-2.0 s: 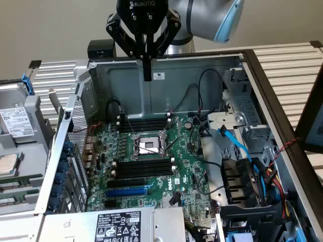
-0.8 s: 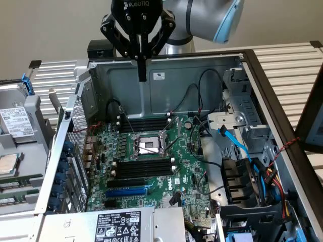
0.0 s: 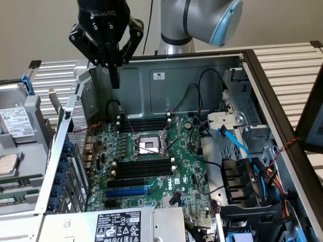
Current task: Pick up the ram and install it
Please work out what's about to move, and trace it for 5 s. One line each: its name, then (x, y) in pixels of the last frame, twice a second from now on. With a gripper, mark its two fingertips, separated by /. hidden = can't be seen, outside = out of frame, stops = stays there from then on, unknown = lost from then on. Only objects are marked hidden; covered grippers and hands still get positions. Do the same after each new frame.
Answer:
black Robotiq gripper: (114, 88)/(118, 88) (103, 91)/(107, 91) (90, 93)/(94, 93) (78, 94)/(82, 94) (66, 95)/(70, 95) (54, 96)/(58, 96) (43, 97)/(47, 96) (32, 98)/(36, 97) (21, 99)/(25, 97) (11, 100)/(14, 98) (0, 100)/(3, 98)

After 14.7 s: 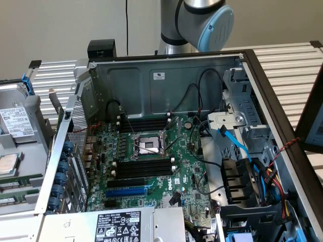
black Robotiq gripper: outside outside outside outside outside outside outside outside (3, 141)/(6, 135) (3, 144)/(7, 137) (5, 148)/(8, 142)

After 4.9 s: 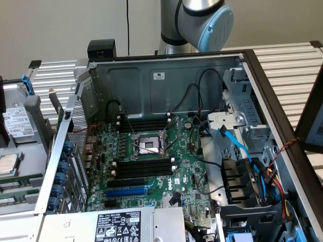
black Robotiq gripper: (5, 147)/(8, 141) (5, 152)/(9, 145) (6, 157)/(9, 151) (7, 164)/(10, 158) (7, 171)/(10, 165) (9, 176)/(12, 169) (11, 180)/(14, 173) (13, 183)/(16, 177) (15, 187)/(18, 180) (15, 189)/(18, 182) (16, 191)/(18, 184)

